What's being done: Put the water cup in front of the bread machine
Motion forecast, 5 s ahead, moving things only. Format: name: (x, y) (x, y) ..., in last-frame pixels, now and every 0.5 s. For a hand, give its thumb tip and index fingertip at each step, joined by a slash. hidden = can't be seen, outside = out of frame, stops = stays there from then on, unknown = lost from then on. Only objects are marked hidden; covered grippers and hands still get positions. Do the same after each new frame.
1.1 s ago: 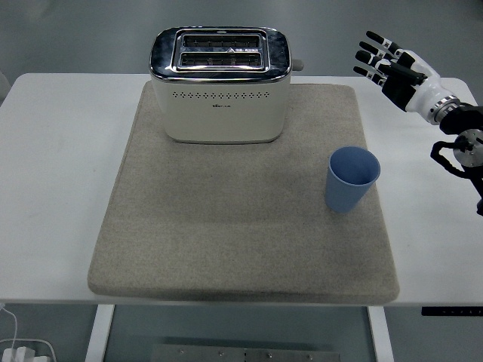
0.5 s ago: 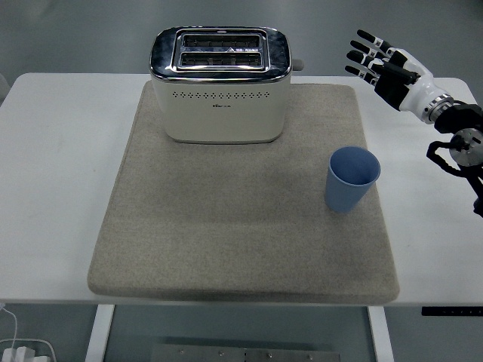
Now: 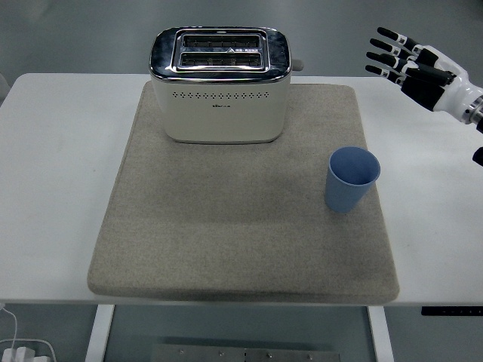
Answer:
blue plastic cup: (351, 178) (351, 178) (351, 178) (351, 178) (351, 178) (351, 178) (348, 179) (343, 183) (337, 186) (331, 189) (325, 181)
black and white robot hand: (406, 72)/(378, 29) (466, 99)/(442, 48) (447, 145)/(441, 103) (419, 169)/(415, 128) (395, 181)/(389, 140) (379, 187)/(372, 146) (365, 189)/(357, 146) (352, 194)/(343, 149) (341, 197)/(331, 151) (332, 201)/(321, 154) (328, 191)/(313, 145)

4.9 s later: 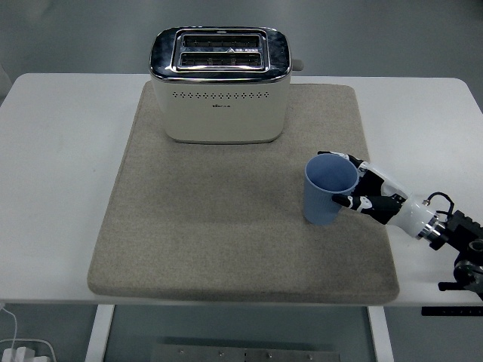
blue plastic cup: (329, 188) (312, 161) (245, 162) (220, 157) (223, 161) (227, 162) stops
black and white robot hand: (332, 198)/(318, 152) (317, 173)/(300, 124) (248, 177)/(231, 127) (218, 168)/(207, 123) (217, 171)/(212, 128) (221, 171)/(218, 129) (223, 170)/(221, 127) (225, 161)/(225, 114) (228, 150)/(228, 102) (245, 136)/(239, 85) (290, 108)/(284, 57)

